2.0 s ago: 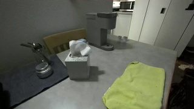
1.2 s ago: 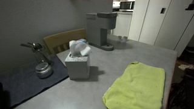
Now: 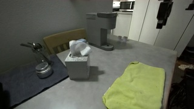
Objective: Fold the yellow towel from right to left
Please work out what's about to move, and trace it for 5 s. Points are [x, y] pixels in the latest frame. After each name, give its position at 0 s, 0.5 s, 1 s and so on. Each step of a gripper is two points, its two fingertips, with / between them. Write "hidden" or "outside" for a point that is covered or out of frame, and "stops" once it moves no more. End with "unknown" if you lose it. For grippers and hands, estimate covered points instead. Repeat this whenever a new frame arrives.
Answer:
gripper: [162, 25]/[159, 28] [164, 32]/[161, 35] [165, 42]/[160, 45] [164, 50]/[160, 54] [164, 52]/[161, 57] [157, 52]/[155, 56] [153, 54]/[152, 57] [153, 54]/[153, 57] [155, 54]/[156, 57] [159, 58]/[162, 59] [161, 62]/[164, 63]

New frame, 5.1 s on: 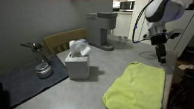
gripper: [161, 62]/[164, 63] [159, 62]/[161, 63] [151, 63]/[152, 65] [148, 65]/[149, 70] [148, 61]/[149, 67] [149, 62]/[149, 67] [147, 62]/[147, 67] [147, 63]/[146, 67] [147, 64]/[146, 67] [147, 65]/[146, 66] [147, 66]/[146, 66]

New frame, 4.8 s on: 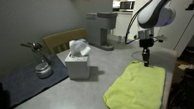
yellow towel: [139, 88] [139, 88] [138, 88] [137, 87] [136, 86] [134, 85] [134, 84] [135, 83] [136, 85] [136, 87] [135, 90]
gripper: [147, 65]/[146, 66] [146, 67]/[146, 67] [145, 66]/[145, 66] [145, 61]/[145, 62] [143, 59]/[143, 59] [141, 58]/[141, 58] [145, 57]/[145, 57] [150, 56]/[150, 56] [153, 61]/[153, 61] [151, 65]/[151, 66] [145, 72]/[146, 72]

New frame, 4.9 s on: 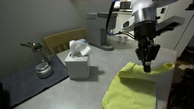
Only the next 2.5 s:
yellow towel: [135, 89] [135, 92] [132, 95] [130, 97] stops
gripper: [146, 71]/[147, 71] [139, 77]/[139, 78] [134, 86]/[134, 86] [130, 92]/[132, 94] [125, 89]/[131, 96] [128, 82]/[135, 88]

